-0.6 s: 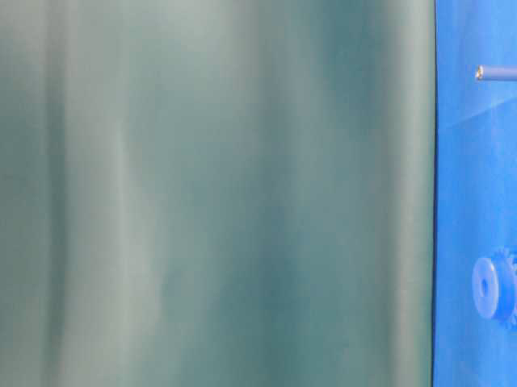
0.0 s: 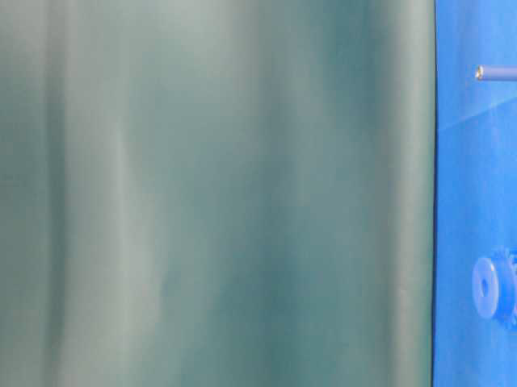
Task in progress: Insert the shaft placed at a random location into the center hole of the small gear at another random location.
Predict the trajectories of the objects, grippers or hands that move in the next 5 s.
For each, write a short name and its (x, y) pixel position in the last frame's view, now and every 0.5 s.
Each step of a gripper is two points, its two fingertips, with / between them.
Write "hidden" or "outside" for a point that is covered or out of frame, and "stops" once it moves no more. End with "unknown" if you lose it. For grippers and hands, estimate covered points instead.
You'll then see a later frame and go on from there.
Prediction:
light blue shaft: (509, 73) (509, 73) (509, 73) (509, 73) (494, 83) (469, 100) (444, 116) (437, 153) (440, 204) (444, 256) (451, 276)
black robot gripper: outside outside (482, 90)/(449, 83) (483, 88)/(469, 85) (468, 98)/(462, 97) (443, 115)/(437, 113) (417, 133)/(412, 130) (410, 170)/(405, 167) (414, 221)/(409, 218) (418, 272)/(413, 269) (425, 294)/(421, 291)

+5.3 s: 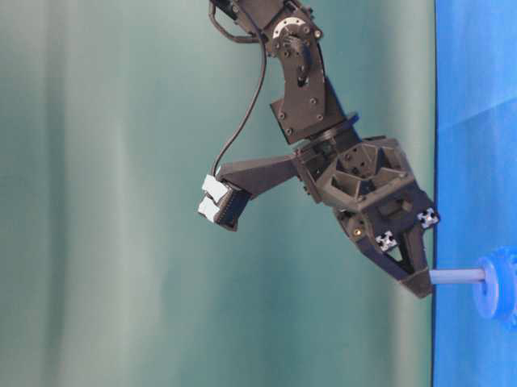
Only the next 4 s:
light blue shaft: (452, 277) (401, 279) (428, 285) (456, 292) (459, 291) (462, 290) (464, 289) hidden hidden
black robot gripper: (425, 294)/(421, 291) (375, 295)/(371, 292) (401, 303)/(397, 300) (430, 311)/(425, 308) (433, 310)/(429, 307) (436, 309)/(432, 306) (443, 308)/(439, 304) (464, 306)/(460, 302) (481, 304)/(477, 301)

